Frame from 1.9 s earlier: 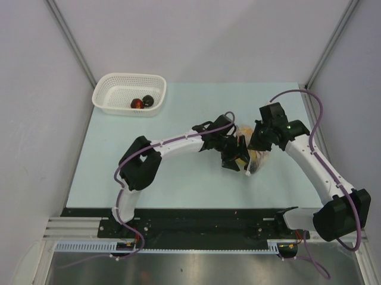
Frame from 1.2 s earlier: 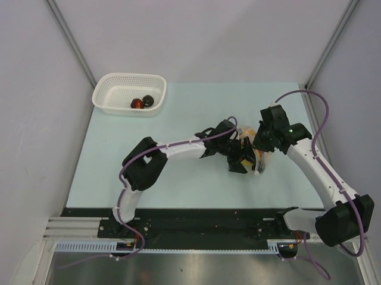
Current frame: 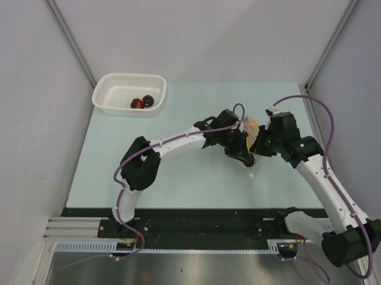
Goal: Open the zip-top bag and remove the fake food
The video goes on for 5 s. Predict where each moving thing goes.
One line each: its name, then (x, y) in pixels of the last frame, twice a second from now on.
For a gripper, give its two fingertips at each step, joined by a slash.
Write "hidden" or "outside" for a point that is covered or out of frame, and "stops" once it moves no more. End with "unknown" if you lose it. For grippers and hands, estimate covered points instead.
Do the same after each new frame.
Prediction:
clear zip-top bag: (252, 147) (247, 143) (250, 144) (257, 150) (265, 153) (270, 153) (269, 152) (264, 151) (266, 154) (266, 160) (268, 163)
purple eggplant: (251, 157) (248, 150) (245, 148) (210, 113) (171, 81) (157, 91) (151, 94) stops
yellow lemon: (250, 142) hidden (249, 150) (257, 158) (266, 163) (271, 167) (271, 169) (267, 170) (267, 170) (266, 173) (267, 176)
green apple: hidden hidden (236, 140) (244, 145) (255, 152) (261, 153) (262, 153) (258, 153) (257, 154) hidden hidden
red pomegranate: hidden hidden (253, 142) (260, 148) (270, 154) (276, 158) (279, 162) (279, 165) (279, 165) (280, 169) (280, 170)
orange-red peach: (252, 127) (248, 127) (246, 130) (251, 135) (262, 142) (271, 146) (274, 148) (272, 148) (272, 149) (272, 151) (275, 153)
dark green cucumber: hidden hidden (235, 140) (242, 145) (254, 152) (264, 153) hidden hidden hidden hidden hidden
robot's left gripper: (247, 160)/(249, 160) (245, 151)/(248, 151) (236, 147)/(239, 148) (204, 128)/(206, 129) (154, 86)/(158, 85) (145, 96)/(152, 90) (162, 102)/(165, 100) (246, 138)/(246, 138) (259, 156)/(267, 158) (256, 160)/(272, 168) (260, 169)/(274, 177)
robot's right gripper: (251, 149)/(251, 149) (255, 153)/(255, 153) (267, 152)/(267, 152) (276, 151)/(276, 151) (293, 155)/(293, 155) (288, 154)/(288, 154) (273, 150)/(273, 150) (267, 148)/(267, 148) (266, 148)/(266, 148) (272, 159)/(272, 159) (277, 163)/(277, 163)

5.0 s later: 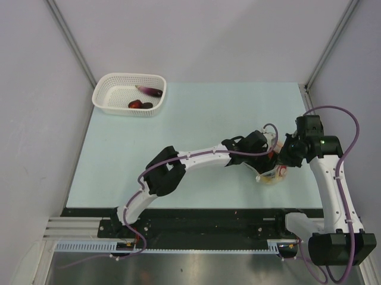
yellow lemon: (267, 176) (267, 176) (261, 156) (208, 108) (143, 89) (146, 97) stops
robot's left gripper: (259, 169)/(274, 177) (261, 171)/(270, 176) (255, 150)/(265, 157) (194, 96)/(205, 96) (137, 90)/(143, 83) (135, 99)/(145, 88) (196, 120)/(200, 119) (254, 145)/(254, 145) (258, 162)/(260, 163) (248, 151)/(260, 157) (247, 150)/(261, 157)
robot's right gripper: (277, 162)/(277, 162) (278, 163)/(278, 163) (281, 161)/(281, 161) (280, 158)/(280, 158) (279, 158)/(279, 158) (278, 157)/(278, 157) (275, 157)/(275, 157) (266, 157)/(266, 157) (268, 159)/(268, 159) stops

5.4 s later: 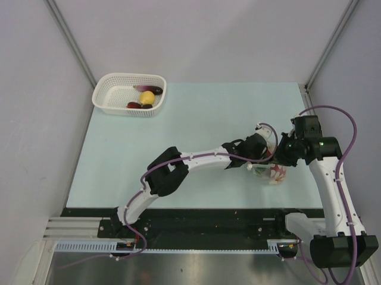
clear zip-top bag: (268, 163) (257, 157) (251, 153) (259, 154) (262, 150) (265, 151) (273, 161) (264, 159) (255, 156) (250, 155) (246, 154)
green apple: hidden (255, 156) (258, 152) (261, 155) (244, 131) (175, 95) (136, 89) (126, 89) (117, 90) (117, 93) (122, 97)
red pomegranate: (277, 172) (263, 169) (249, 167) (259, 170) (261, 167) (261, 167) (283, 178) (275, 174) (267, 170) (259, 168) (252, 168)
orange-red peach: (270, 153) (259, 151) (246, 152) (259, 148) (268, 151) (269, 152) (281, 160) (271, 157) (260, 154) (254, 153) (250, 153)
dark green cucumber: (260, 164) (246, 163) (236, 161) (247, 165) (250, 162) (253, 163) (274, 178) (267, 176) (260, 173) (252, 170) (245, 167)
robot's left gripper: (253, 154)/(257, 156) (248, 155)/(255, 159) (254, 149)/(260, 153) (259, 160)/(261, 164) (242, 133)/(246, 139) (168, 82)/(176, 79) (132, 89)/(140, 86) (129, 95)/(144, 90) (192, 101)/(196, 100) (249, 141)/(249, 141) (258, 151)/(258, 151)
robot's right gripper: (270, 161)/(270, 161) (275, 159)/(275, 159) (270, 155)/(270, 155) (281, 150)/(281, 150) (283, 150)/(283, 150) (283, 151)/(283, 151) (295, 153)/(295, 153) (287, 150)/(287, 150) (270, 142)/(270, 142) (260, 139)/(260, 139) (258, 137)/(258, 137)

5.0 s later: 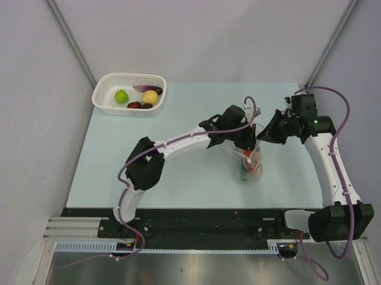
clear zip-top bag: (246, 154) (249, 160) (251, 161) (251, 162) (250, 162) (248, 162) (253, 160) (259, 159) stops
red pomegranate: (252, 167) (252, 169) (253, 170) (254, 169) (259, 158) (265, 142) (260, 143) (256, 146) (196, 106) (155, 90) (134, 93)
orange-red peach: (250, 153) hidden hidden hidden hidden (242, 162) (250, 162) (259, 162) stops
dark green cucumber: (245, 167) (245, 168) (240, 169) (239, 169) (237, 171) (232, 174) (241, 175) (251, 176) stops
robot's left gripper: (259, 150)/(259, 150) (254, 164)/(259, 166) (246, 164)/(259, 172) (247, 163)/(257, 171) (251, 154)/(260, 162) (255, 139)/(266, 146) (253, 139)/(265, 145) (247, 144)/(256, 153) (188, 90)/(199, 90) (139, 94)/(147, 87) (124, 98)/(138, 88)
robot's right gripper: (258, 137)/(258, 137) (262, 141)/(262, 141) (264, 146)/(264, 146) (267, 148)/(267, 148) (273, 148)/(273, 148) (268, 147)/(268, 147) (265, 143)/(265, 143) (272, 148)/(272, 148) stops

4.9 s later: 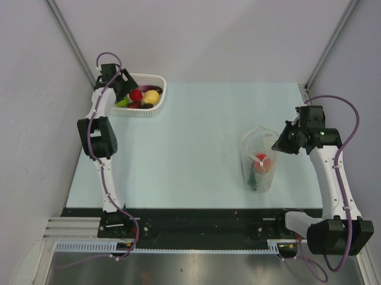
clear zip-top bag: (259, 158) (254, 159) (251, 160) (251, 163) (252, 169) (252, 171) (256, 173) (257, 175) (254, 176) (251, 177) (251, 178)
red pomegranate: (136, 95) (129, 88) stops
orange-red peach: (262, 163) (259, 163) (256, 163) (255, 163) (255, 164) (257, 165) (262, 168) (264, 170) (262, 171) stops
dark green cucumber: (252, 176) (250, 175) (248, 174) (247, 175) (247, 176) (249, 178) (253, 180) (254, 182) (249, 184) (246, 185) (245, 185)
robot's left gripper: (124, 98)/(137, 87) (164, 103)/(170, 101) (243, 133)/(243, 133) (252, 156)/(252, 156) (250, 168)/(250, 168) (240, 176)/(247, 179) (246, 180)/(251, 181) (249, 176)/(252, 177) (250, 179)/(257, 181) (242, 180)/(251, 182) (239, 182)/(252, 186)
robot's right gripper: (273, 147)/(273, 147) (264, 149)/(264, 149) (259, 149)/(259, 149) (255, 149)/(255, 149) (257, 150)/(257, 150) (260, 155)/(260, 155) (260, 156)/(260, 156) (258, 156)/(258, 156) stops

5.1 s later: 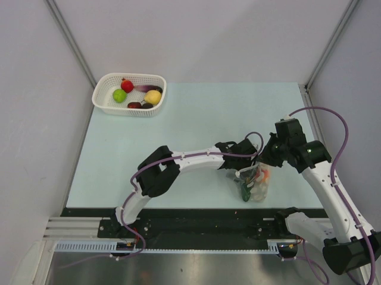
clear zip-top bag: (252, 178) (252, 176) (249, 152) (245, 148) (244, 141) (245, 147) (245, 154) (243, 156) (241, 157) (247, 138) (248, 140)
orange-red peach: (261, 175) (263, 172) hidden (240, 162) (240, 152) (238, 160) (236, 169) (233, 170) (230, 171) (238, 150) (241, 154)
dark green cucumber: (245, 185) (245, 181) (251, 156) (249, 150) (249, 142) (251, 146) (253, 152) (253, 155) (253, 158) (252, 137) (254, 137)
robot's left gripper: (239, 182)/(253, 186) (243, 178)/(251, 181) (250, 158)/(258, 157) (250, 154)/(257, 151) (248, 140)/(256, 138) (250, 148)/(257, 145) (251, 153)/(258, 153) (245, 156)/(250, 162) (250, 160)/(252, 166) (251, 138)/(258, 139) (255, 138)/(260, 134)
robot's right gripper: (258, 159)/(258, 159) (260, 157)/(260, 157) (257, 151)/(257, 151) (259, 153)/(259, 153) (254, 155)/(254, 155) (262, 151)/(262, 151) (268, 142)/(268, 142) (264, 143)/(264, 143) (265, 142)/(265, 142) (265, 146)/(265, 146) (264, 151)/(264, 151)

